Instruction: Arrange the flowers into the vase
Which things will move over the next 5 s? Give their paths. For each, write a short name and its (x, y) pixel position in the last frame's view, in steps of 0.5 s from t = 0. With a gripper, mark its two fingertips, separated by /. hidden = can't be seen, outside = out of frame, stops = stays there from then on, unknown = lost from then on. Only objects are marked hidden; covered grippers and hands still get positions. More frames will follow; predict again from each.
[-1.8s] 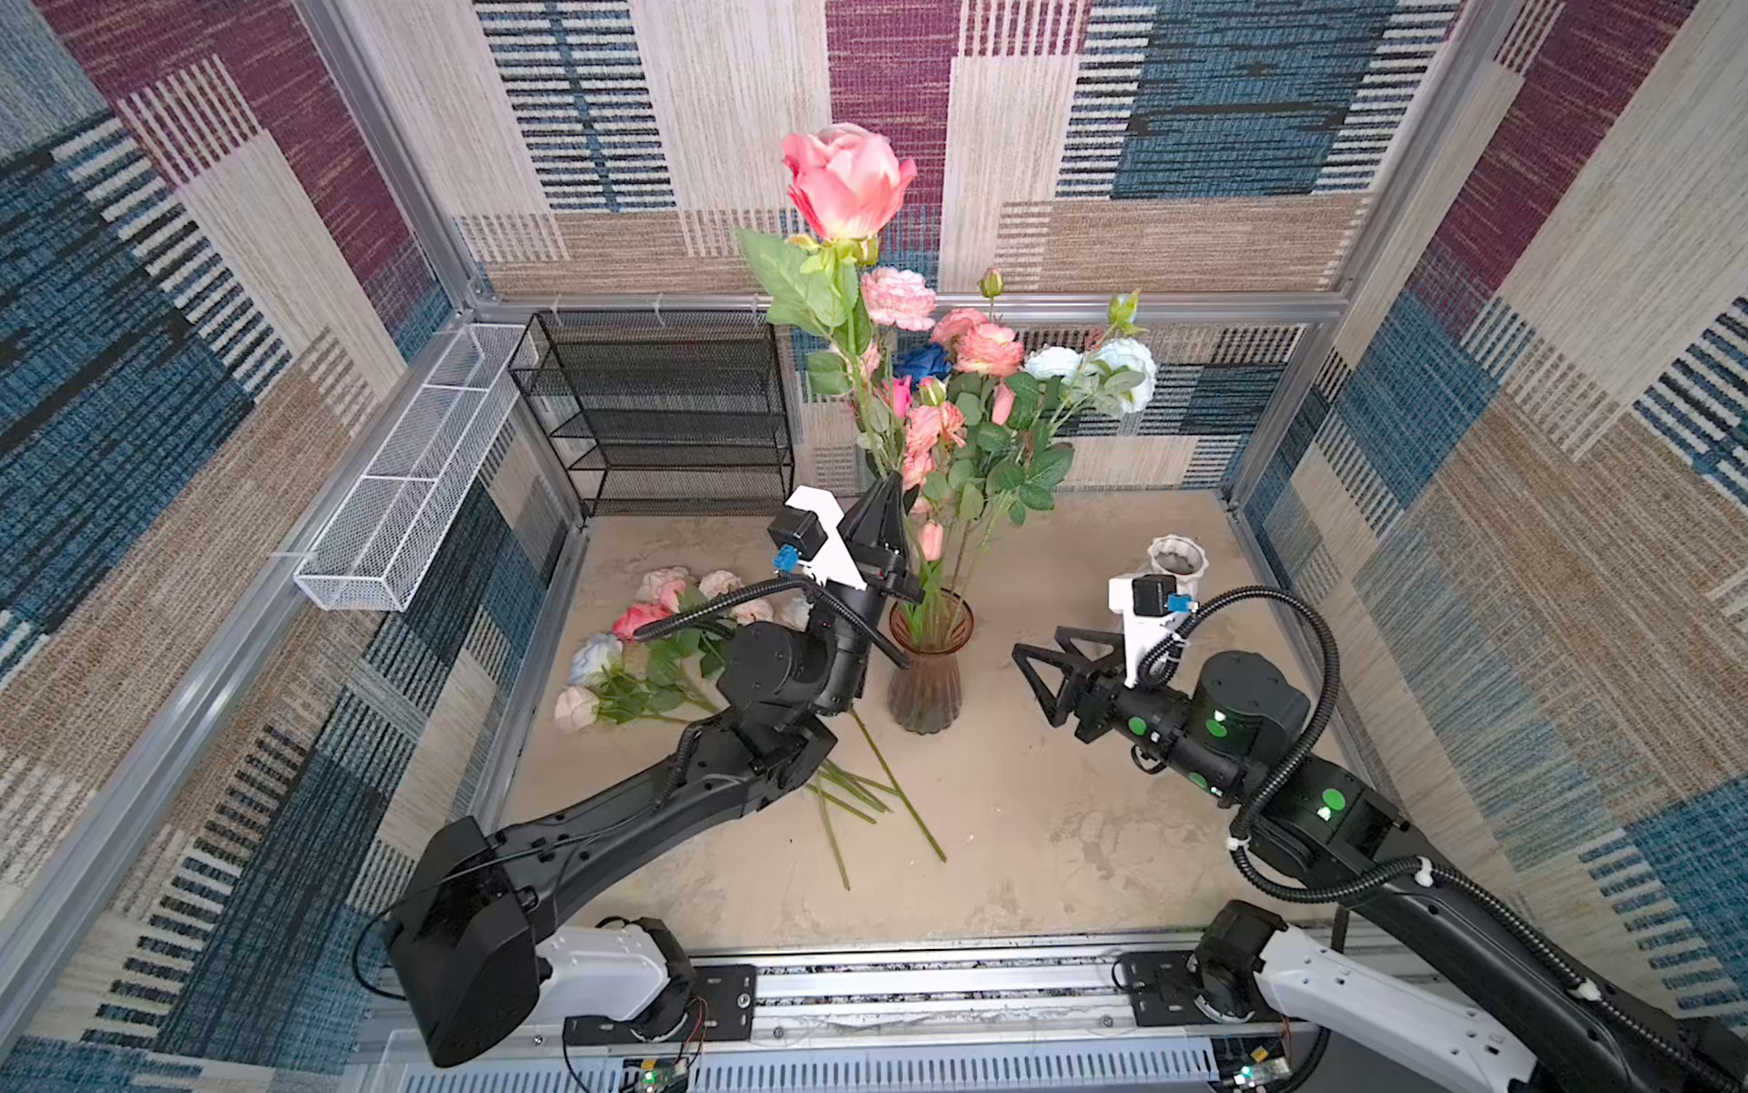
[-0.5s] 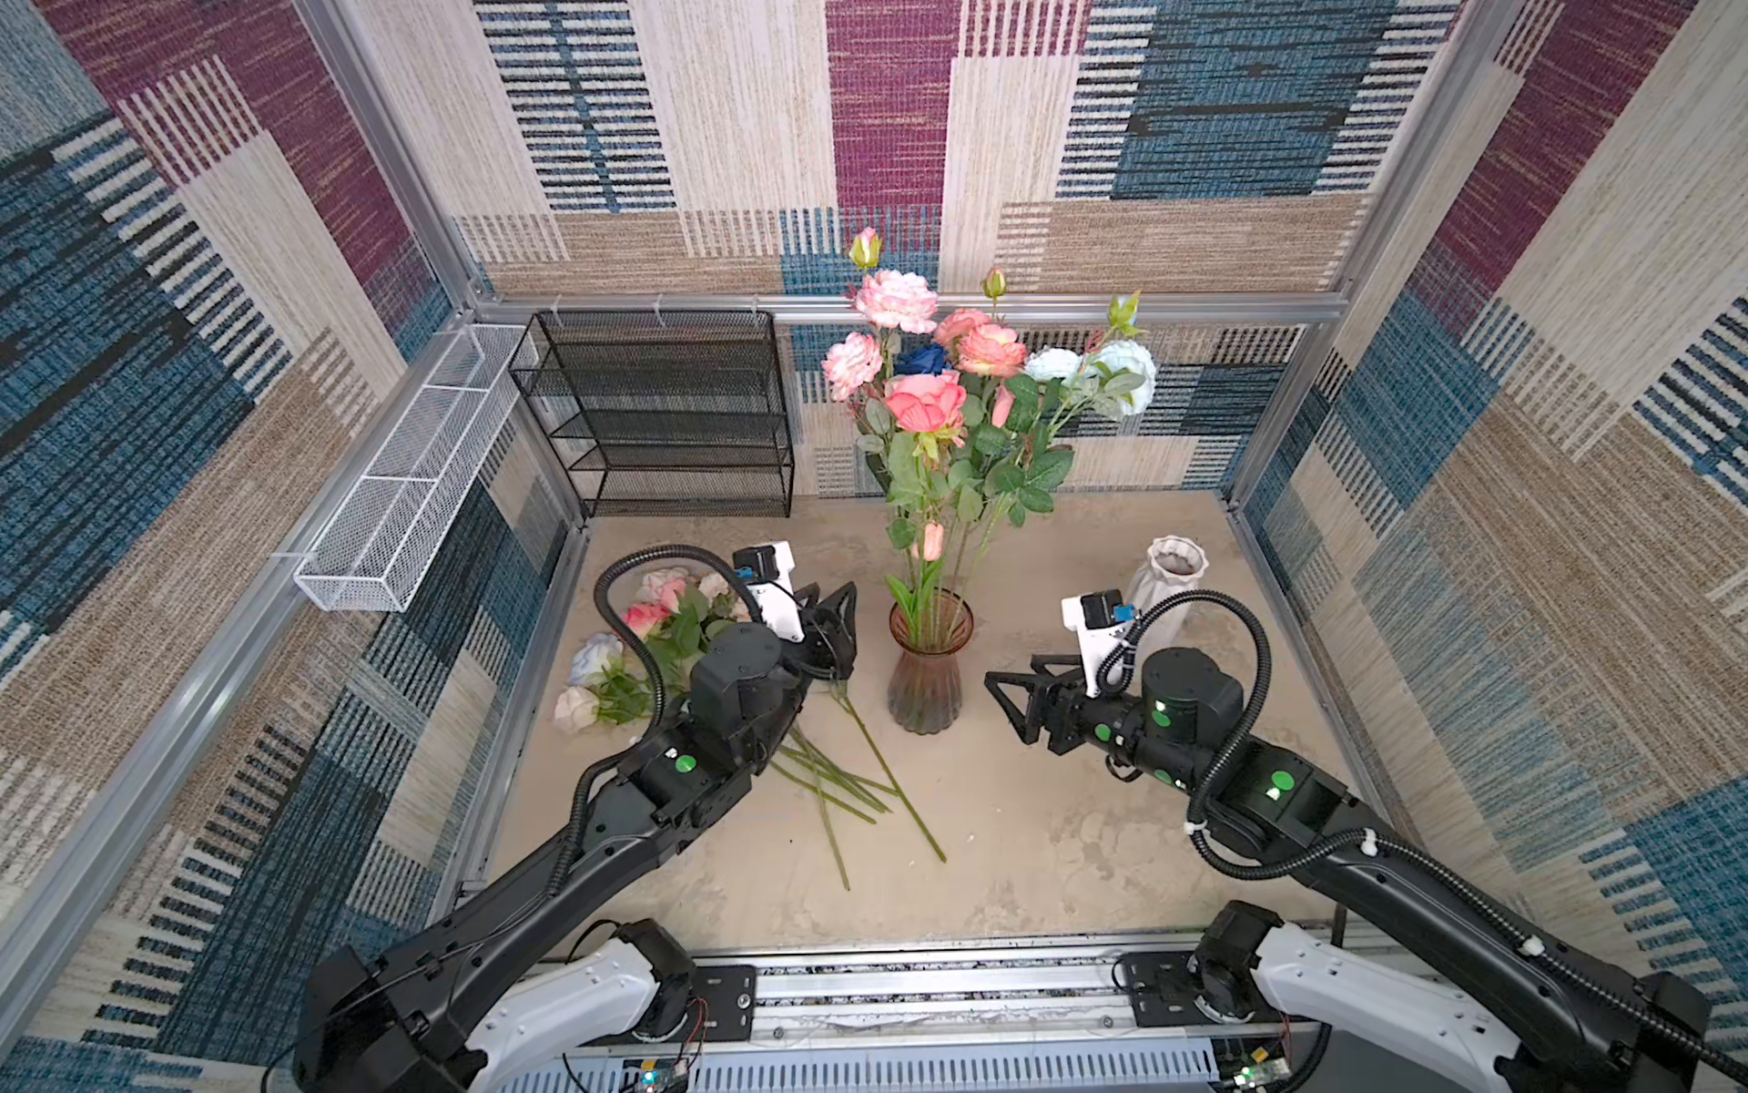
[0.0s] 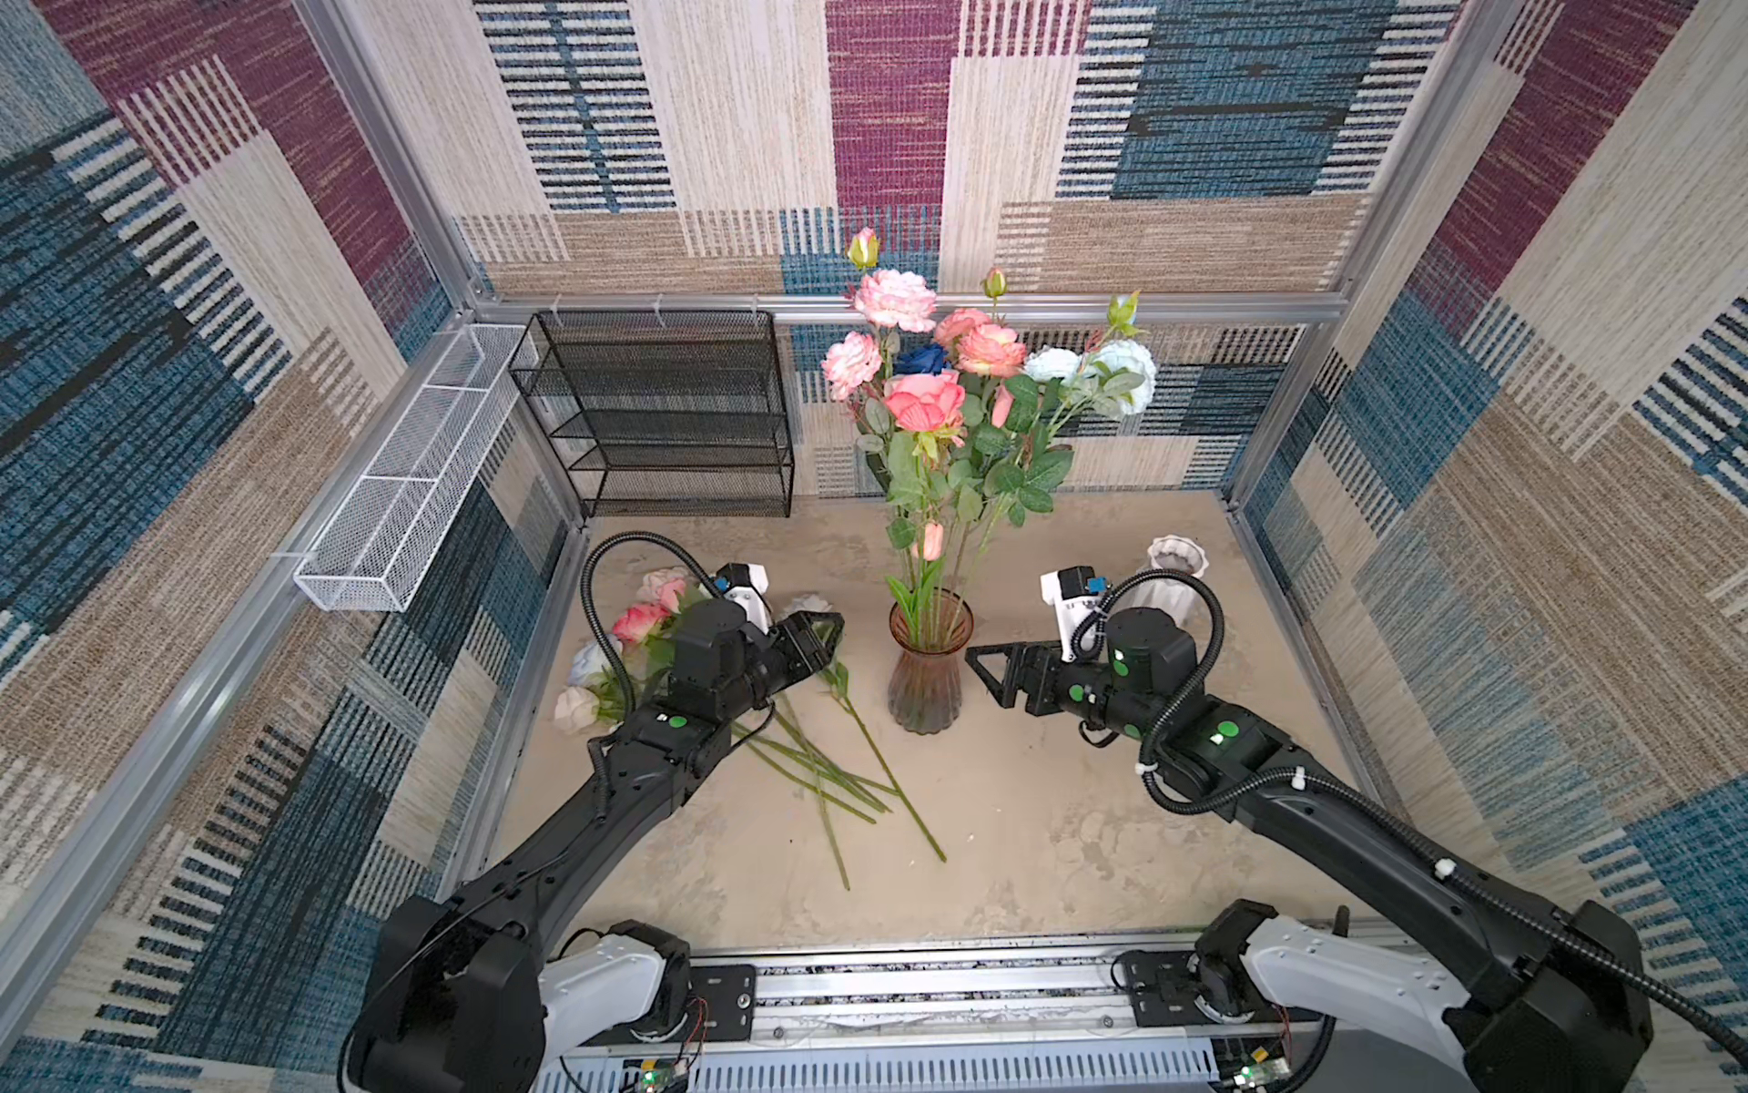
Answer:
brown glass vase: (926, 664) (926, 664) (926, 664) (929, 662) (928, 646) (920, 618) (912, 596) stops
pink and blue bouquet: (978, 424) (978, 424) (978, 424) (996, 425) (1000, 411) (982, 384) (963, 365) stops
coral rose: (920, 470) (920, 470) (920, 470) (934, 468) (938, 451) (928, 423) (914, 402) stops
robot's left gripper: (814, 633)/(840, 618) (852, 614)/(865, 604) (877, 627)/(891, 616) (897, 623)/(903, 619) (898, 607)/(902, 604) (889, 569)/(893, 566) (879, 533)/(882, 531) (876, 534)/(882, 529) (864, 544)/(876, 533) (841, 532)/(861, 515) (803, 597)/(829, 580)
robot's right gripper: (968, 654)/(1011, 651) (959, 616)/(986, 621) (956, 617)/(976, 621) (955, 615)/(968, 618) (954, 600)/(964, 602) (944, 561)/(954, 562) (932, 532)/(942, 533) (925, 540)/(951, 543) (936, 540)/(972, 545) (969, 556)/(1007, 561) (1059, 573)/(1120, 584)

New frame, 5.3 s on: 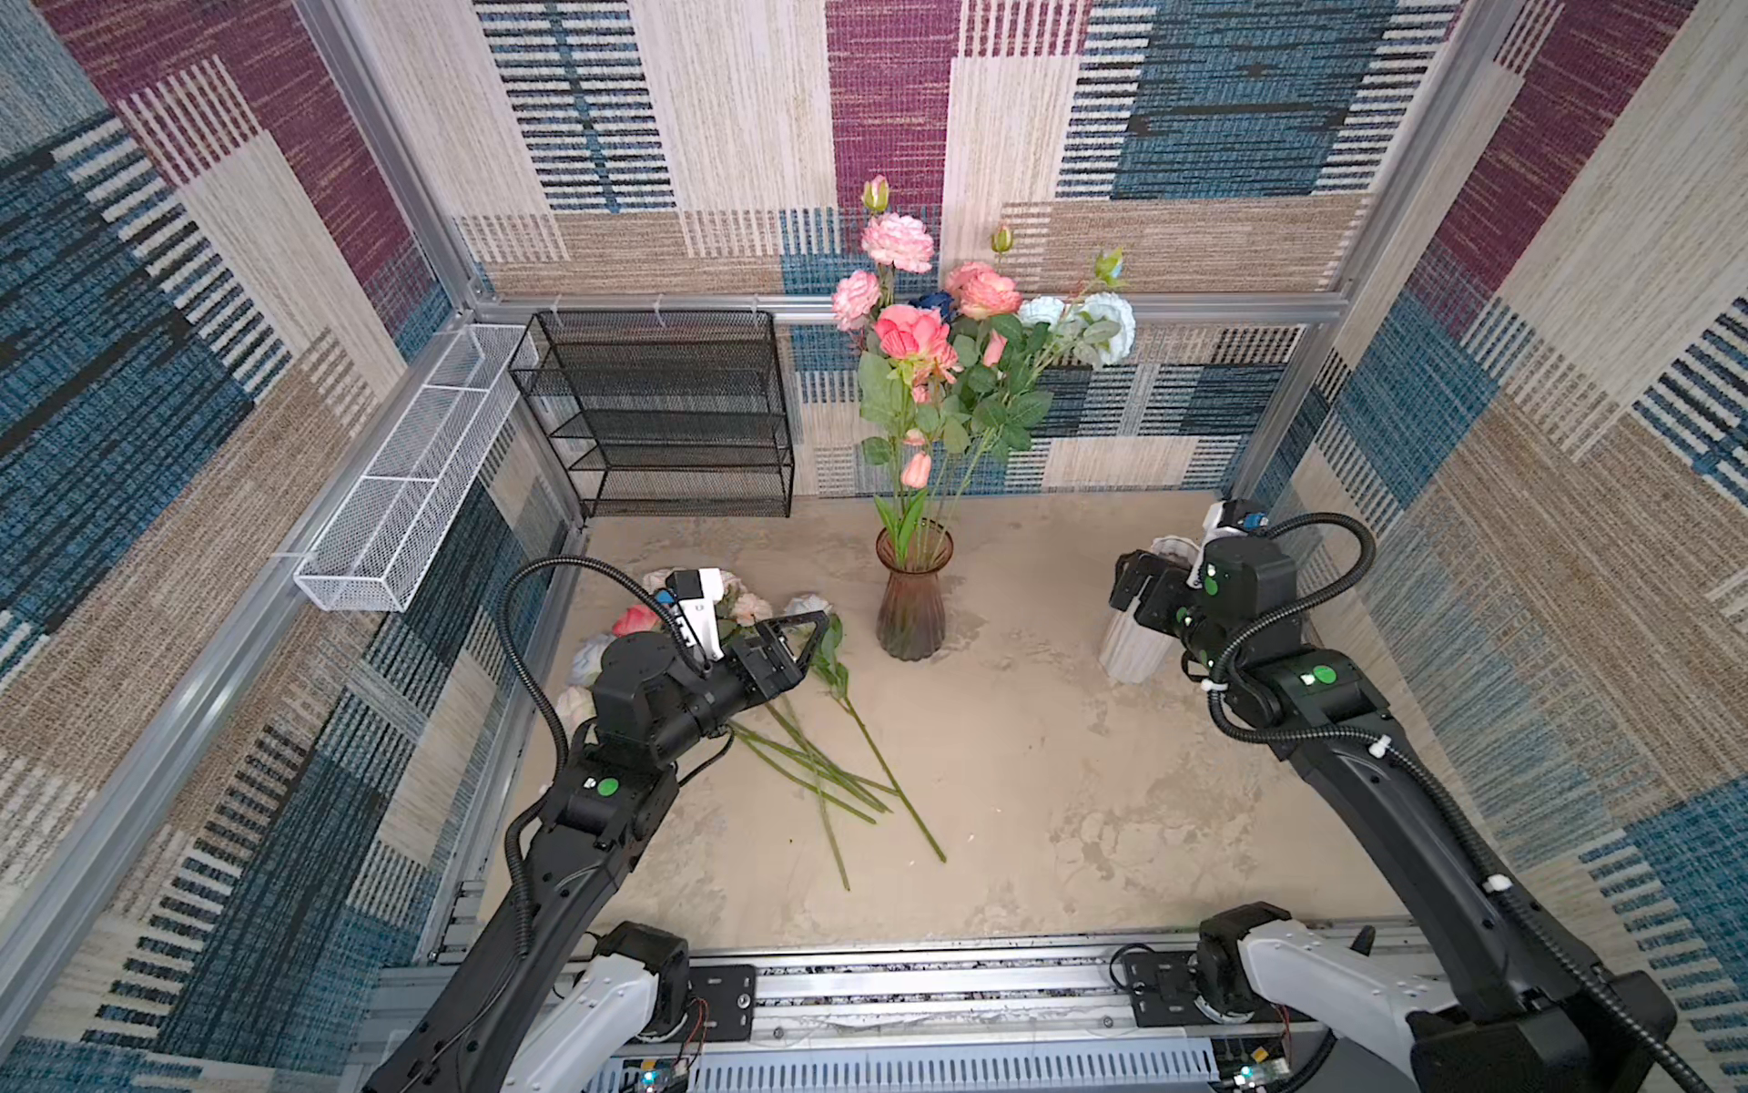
white ribbed vase: (1153, 607) (1153, 607) (1144, 612) (1060, 659) (959, 708) (931, 719) stops
robot's left gripper: (785, 637)/(825, 617) (782, 659)/(822, 640) (783, 665)/(823, 645) (781, 671)/(822, 650) (775, 683)/(818, 662) (774, 683)/(818, 662) (774, 683)/(818, 661) (773, 686)/(812, 666) (789, 711)/(803, 704) (784, 706)/(794, 701) (777, 680)/(780, 678)
robot's right gripper: (1121, 560)/(1195, 586) (1138, 535)/(1207, 563) (1147, 548)/(1190, 562) (1059, 587)/(1105, 591) (937, 643)/(981, 629) (901, 667)/(944, 646) (882, 677)/(939, 646) (915, 642)/(978, 613) (952, 652)/(1010, 630) (967, 653)/(1025, 632) (972, 652)/(1031, 632)

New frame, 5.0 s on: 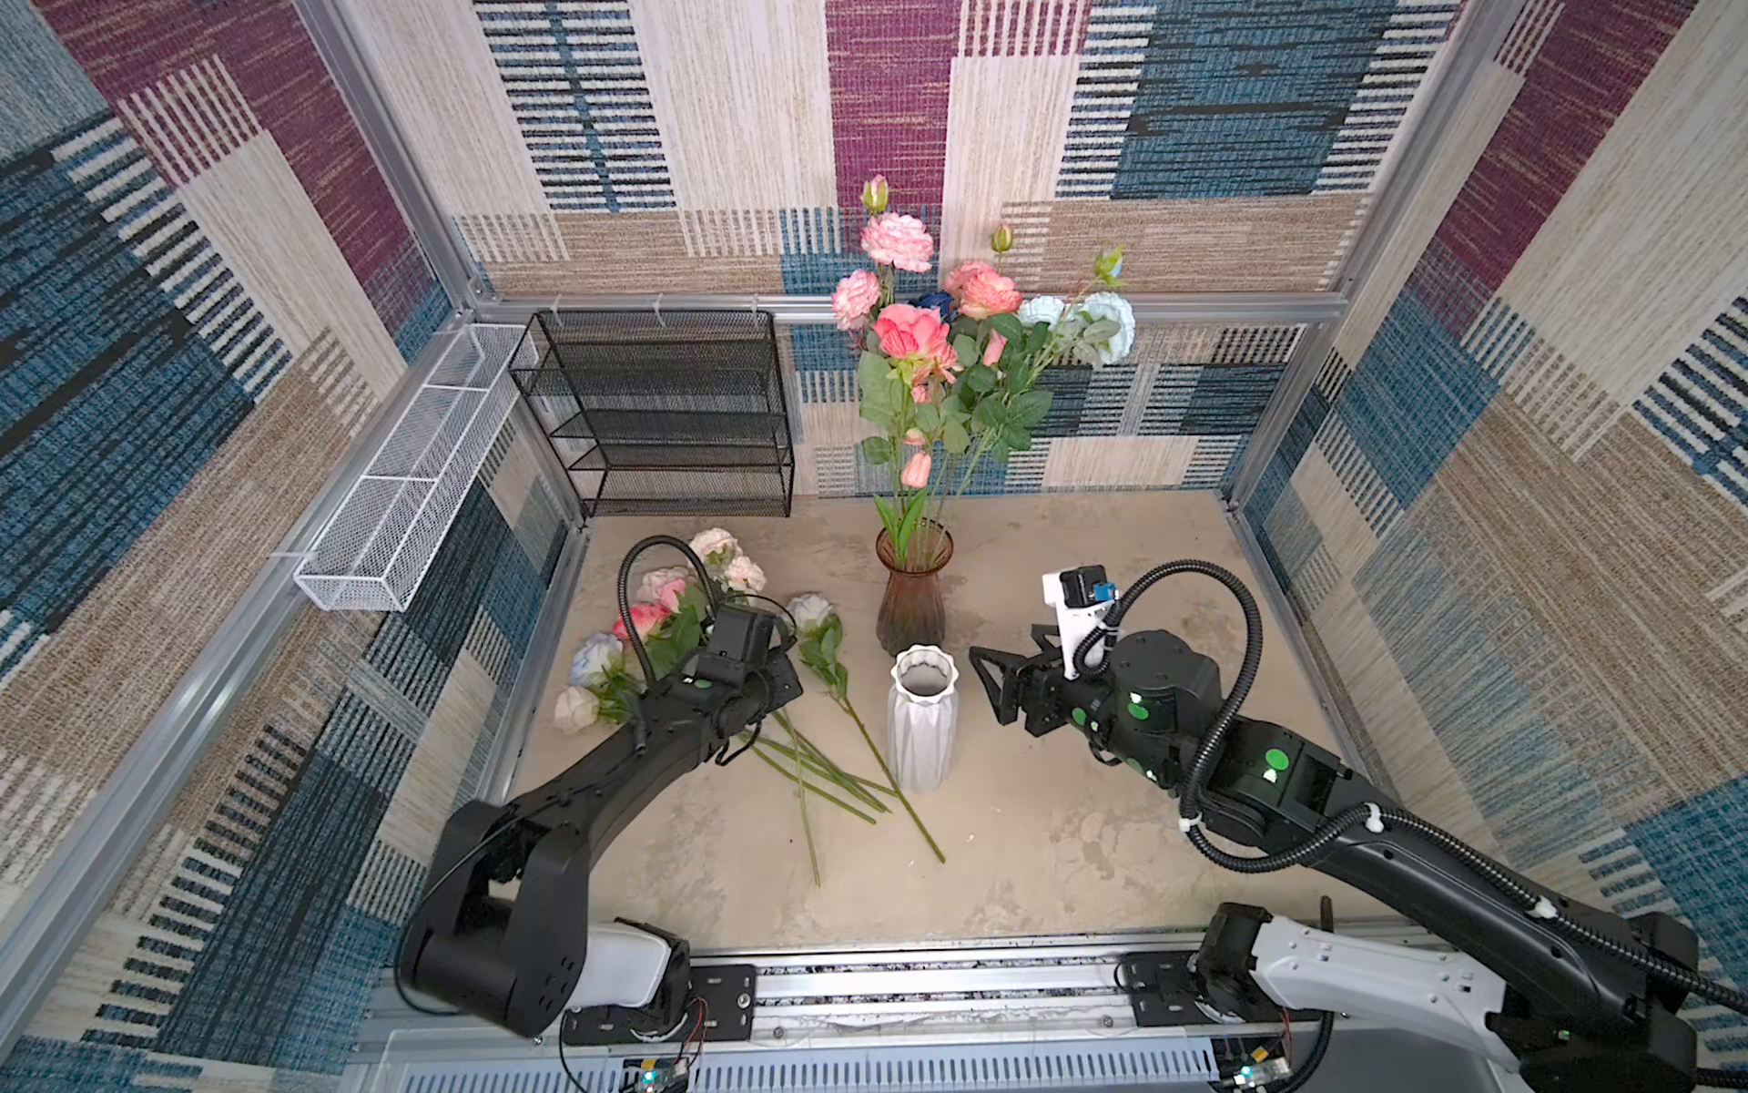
cream peony spray: (757, 639) (642, 410) (752, 383) (863, 355) (896, 442) (872, 539) (846, 546) stops
robot's left gripper: (777, 680)/(780, 678) (732, 538)/(734, 537) (853, 432)/(856, 432) (921, 481)/(924, 482) (933, 585)/(936, 586) (888, 592)/(922, 604) (800, 658)/(834, 666) (758, 701)/(779, 692) (721, 739)/(733, 725) (724, 674)/(736, 658) (736, 669)/(740, 663)
robot's right gripper: (972, 652)/(1031, 632) (977, 646)/(1038, 626) (986, 639)/(1047, 622) (993, 636)/(1055, 620) (991, 647)/(1053, 630) (993, 648)/(1059, 630) (994, 654)/(1059, 636) (987, 658)/(1051, 639) (996, 660)/(1059, 642) stops

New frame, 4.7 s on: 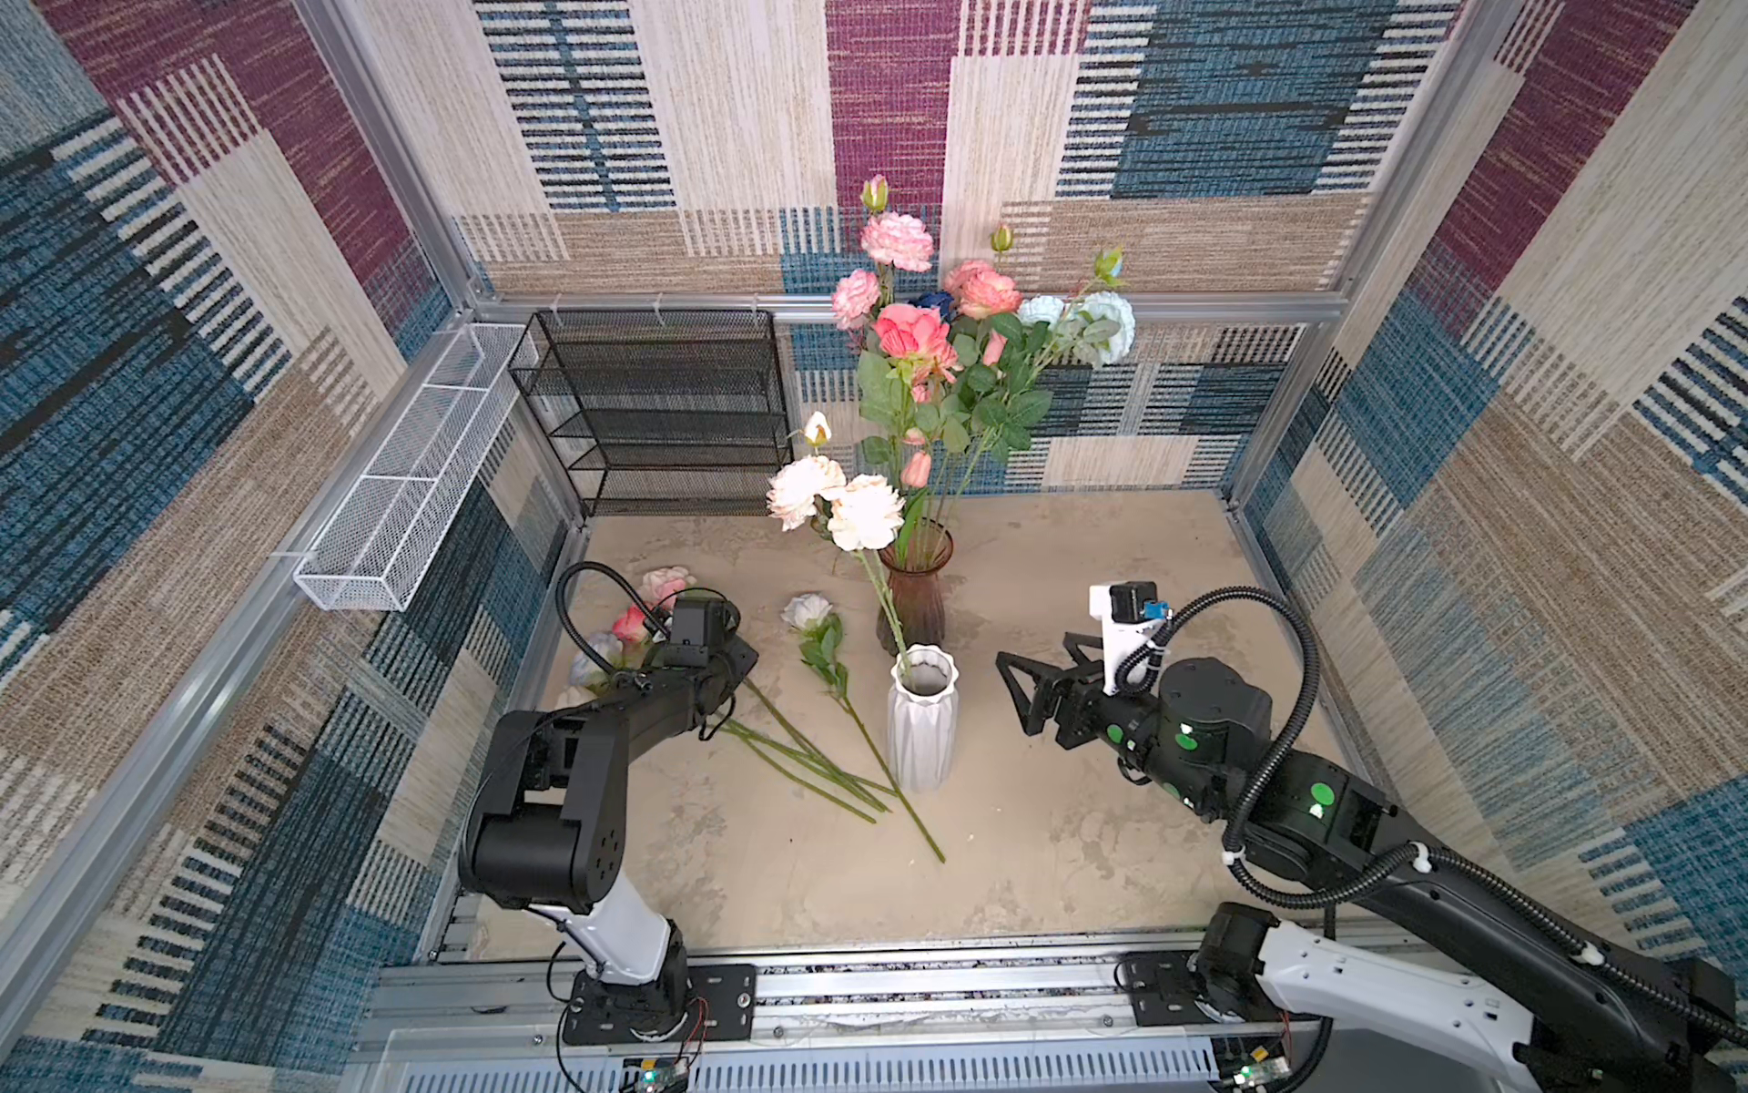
pale pink rose: (721, 659) (721, 659) (699, 615) (636, 601) (639, 593) (645, 574) (738, 545) (1008, 404) (970, 370) (926, 482) (935, 535)
robot's left gripper: (726, 670)/(741, 650) (736, 669)/(738, 667) (708, 616)/(710, 614) (661, 625)/(663, 624) (691, 642)/(692, 643) (709, 633)/(711, 634) (681, 609)/(718, 635) (669, 646)/(716, 632) (676, 668)/(724, 646) (689, 684)/(735, 658) (701, 686)/(745, 656)
robot's right gripper: (1000, 658)/(1063, 641) (1004, 658)/(1069, 640) (1007, 656)/(1072, 638) (945, 675)/(993, 639) (778, 757)/(808, 690) (726, 767)/(733, 738) (801, 742)/(803, 737) (952, 597)/(956, 594) (944, 518)/(948, 515) (920, 592)/(930, 586) (913, 628)/(963, 601)

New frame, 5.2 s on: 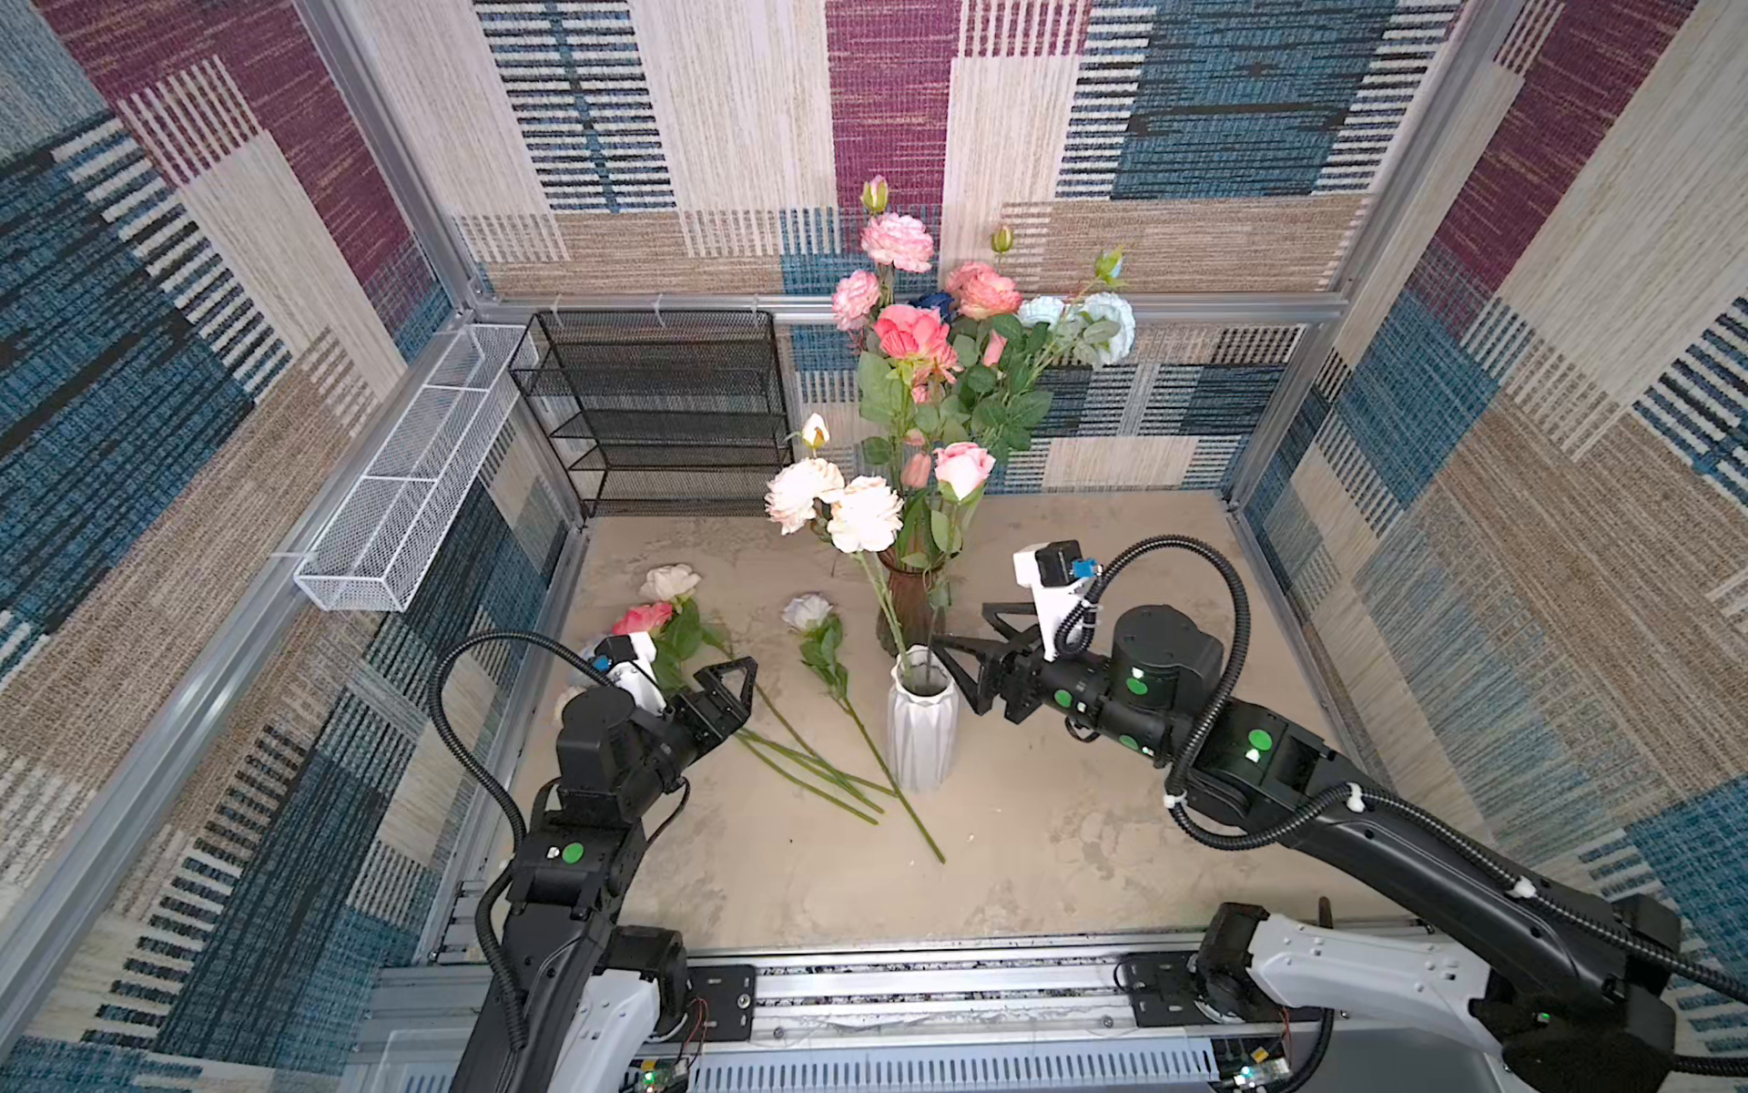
coral rose with pale centre: (702, 686) (702, 686) (702, 686) (702, 686) (702, 686) (702, 686) (699, 666) (647, 594) (617, 496) (687, 471) (769, 445)
robot's left gripper: (712, 693)/(753, 662) (747, 713)/(782, 690) (742, 716)/(768, 700) (707, 729)/(727, 713) (717, 719)/(719, 717) (714, 725)/(724, 716) (716, 707)/(718, 705) (679, 652)/(681, 650) (675, 601)/(676, 601) (751, 611)/(752, 613) (771, 618)/(771, 620)
robot's right gripper: (933, 639)/(982, 610) (983, 655)/(1031, 633) (1002, 661)/(1049, 641) (1013, 663)/(1060, 644) (1015, 662)/(1063, 642) (1012, 662)/(1061, 643) (1013, 661)/(1063, 642) (1017, 654)/(1066, 633) (956, 658)/(987, 618) (788, 705)/(804, 645) (767, 703)/(770, 678)

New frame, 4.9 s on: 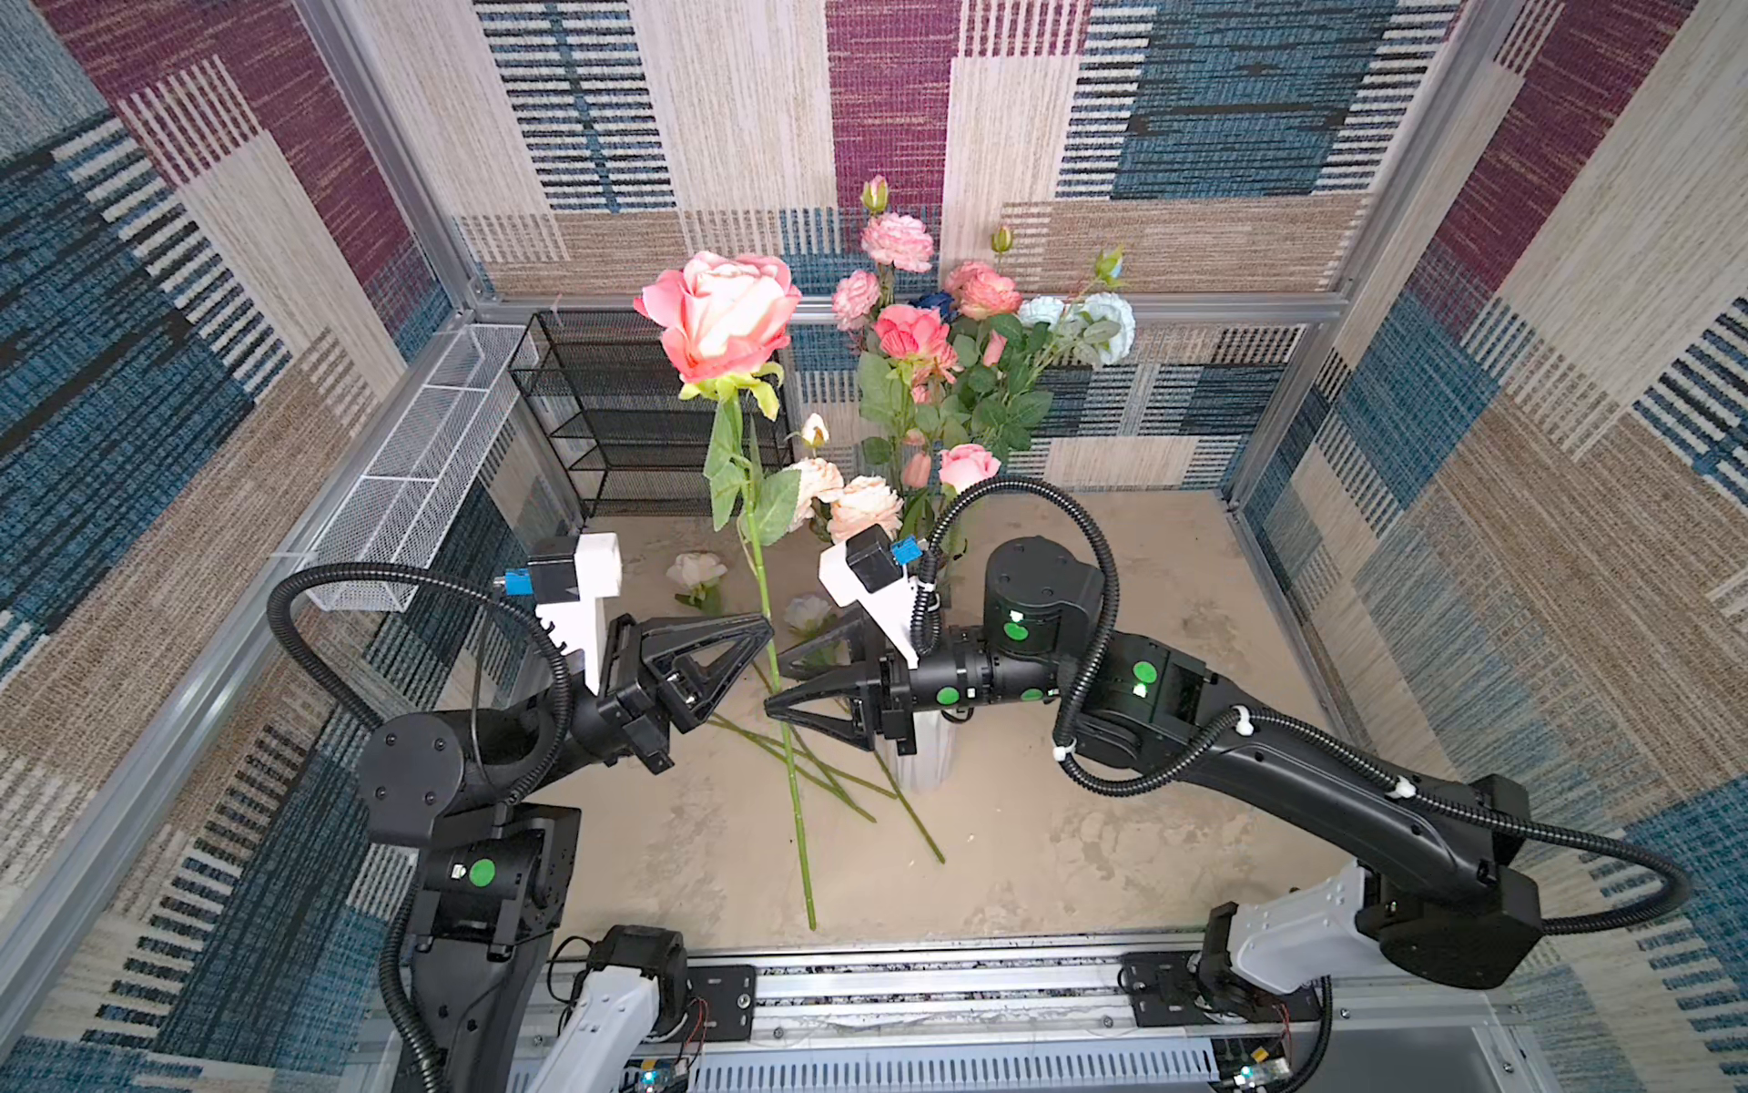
coral rose with pale centre: (743, 451) (873, 422) (1002, 394) (999, 417) (909, 503) (856, 587) (848, 564) stops
pale blue flower: (672, 700) (672, 700) (672, 700) (672, 700) (672, 700) (672, 700) (672, 700) (672, 698) (672, 695) (662, 666) (650, 631)
robot's left gripper: (768, 619)/(768, 621) (760, 593)/(771, 634) (708, 612)/(750, 620) (714, 640)/(758, 634) (724, 653)/(767, 641) (730, 662)/(772, 644) (709, 721)/(740, 691) (709, 732)/(723, 715) (703, 710)/(714, 698) (709, 694)/(711, 692) (680, 641)/(682, 639)
robot's right gripper: (768, 707)/(773, 668) (794, 689)/(795, 684) (973, 570)/(977, 567) (945, 538)/(949, 535) (919, 628)/(923, 625) (918, 667)/(961, 637) (973, 681)/(1012, 651) (998, 687)/(1036, 660) (1013, 686)/(1052, 661) (1017, 683)/(1057, 659) (1022, 675)/(1062, 650)

